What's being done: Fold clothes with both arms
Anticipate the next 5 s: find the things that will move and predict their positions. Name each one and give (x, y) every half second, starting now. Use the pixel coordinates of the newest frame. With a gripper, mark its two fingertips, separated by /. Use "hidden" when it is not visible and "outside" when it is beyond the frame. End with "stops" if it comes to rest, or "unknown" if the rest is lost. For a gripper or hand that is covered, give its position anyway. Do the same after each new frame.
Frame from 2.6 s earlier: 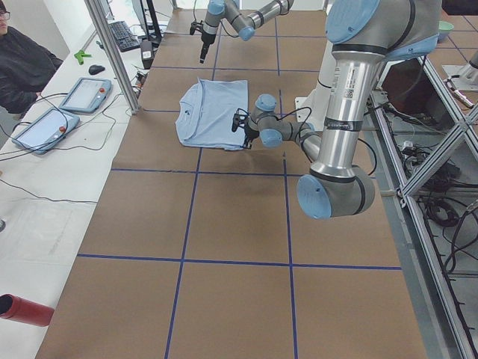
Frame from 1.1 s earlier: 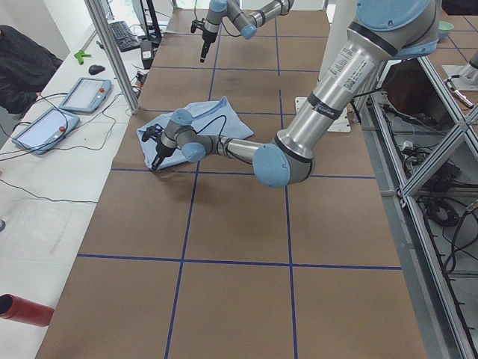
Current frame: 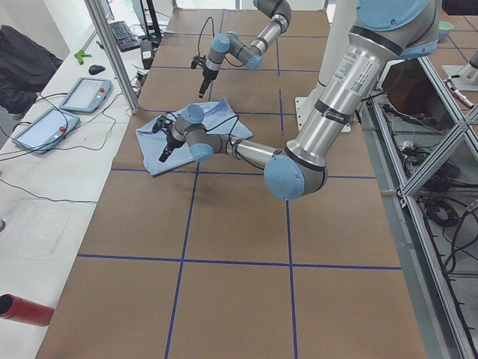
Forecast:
light blue shirt: (190, 135) (190, 135) (190, 135) (190, 135) (191, 134) (191, 134) (198, 130) (217, 119) (229, 112) stops
robot's right gripper: (201, 98)/(205, 89) (205, 104)/(208, 96) (208, 106)/(210, 100) (208, 106)/(211, 101) (208, 105)/(210, 103) (209, 104)/(209, 104) (217, 98)/(217, 97) (244, 93)/(245, 93) (256, 86)/(256, 85) (258, 87)/(259, 83) (267, 92)/(264, 83)

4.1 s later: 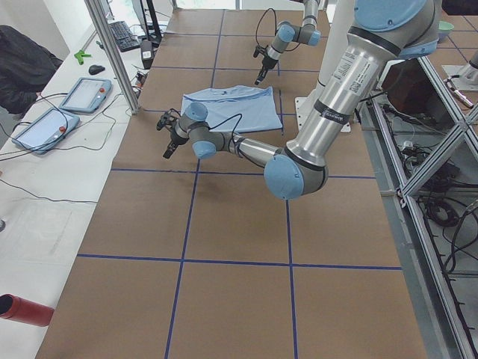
robot's right gripper: (256, 85)/(256, 84) (260, 88)/(260, 82) (269, 93)/(266, 84) (269, 93)/(267, 88) (266, 91)/(266, 89) (264, 87)/(264, 87) (265, 83)/(265, 83) (266, 85)/(266, 83) (265, 90)/(264, 83) (264, 91)/(263, 87) (263, 90)/(263, 89)

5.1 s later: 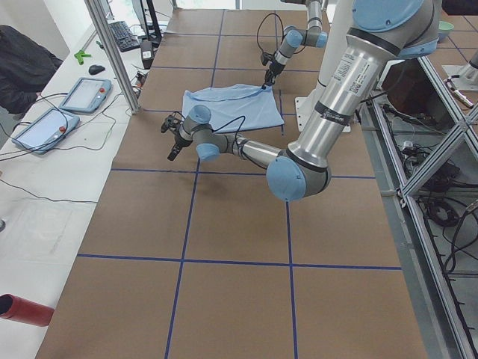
robot's left gripper: (170, 159)/(179, 145) (171, 159)/(179, 146) (171, 159)/(180, 146) (172, 159)/(181, 146) (172, 159)/(181, 145) (172, 159)/(181, 145) (172, 159)/(181, 145) (172, 159)/(181, 145) (172, 159)/(181, 145) (172, 158)/(181, 145) (183, 145)/(189, 130)
robot's right gripper: (263, 89)/(263, 89) (261, 88)/(261, 88) (261, 85)/(261, 85) (262, 86)/(263, 84) (260, 85)/(262, 78) (251, 90)/(251, 80) (248, 93)/(247, 82) (246, 92)/(245, 80) (244, 89)/(243, 77) (241, 84)/(240, 72) (235, 81)/(235, 71)

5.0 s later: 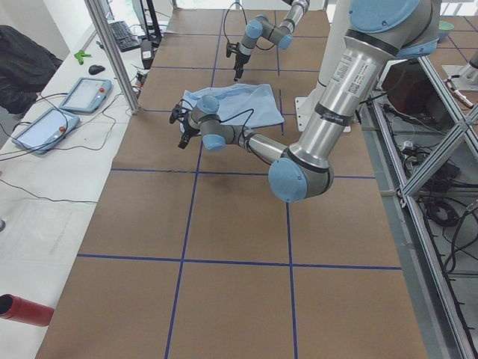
robot's left gripper: (181, 146)/(187, 132) (222, 130)/(224, 113) (258, 127)/(257, 111) (273, 125)/(271, 114) (278, 125)/(275, 114) (282, 124)/(279, 114) (284, 123)/(281, 114) (284, 122)/(281, 115) (283, 122)/(281, 116) stops
robot's right gripper: (236, 81)/(235, 71) (236, 76)/(236, 69) (237, 71)/(239, 67) stops

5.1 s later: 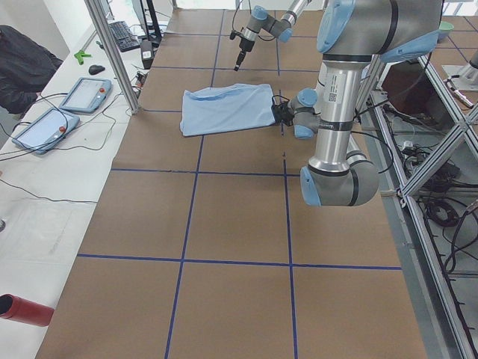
robot's right gripper: (236, 71)/(238, 67) (237, 73)/(242, 71) (249, 77)/(254, 75) (261, 86)/(266, 83) (262, 91)/(267, 87) (261, 92)/(266, 88) (262, 93)/(265, 90) stops

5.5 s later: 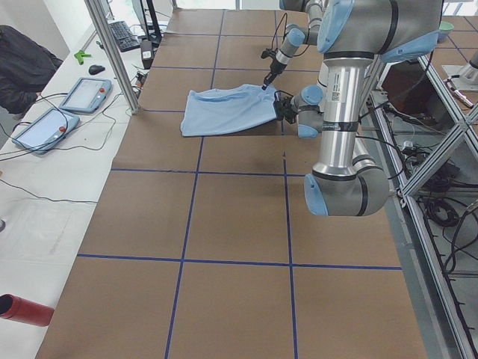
light blue shirt: (231, 111) (241, 108) (246, 108) (249, 109) (246, 112) (240, 115) (239, 117) stops
robot's left gripper: (282, 115)/(282, 115) (288, 93)/(288, 92) (294, 83)/(294, 83) (291, 87)/(291, 87) (276, 90)/(276, 89) (250, 98)/(250, 98) (230, 110)/(230, 110) (219, 123)/(218, 122) (217, 126)/(217, 125) (215, 129)/(216, 118) (214, 129)/(216, 114)
robot's right gripper: (263, 90)/(264, 90) (268, 76)/(268, 76) (276, 65)/(276, 65) (264, 72)/(264, 71) (247, 77)/(247, 77) (236, 85)/(236, 84) (226, 94)/(226, 93) (223, 96)/(223, 95) (220, 96)/(224, 93) (221, 98)/(227, 90) (235, 107)/(237, 97)

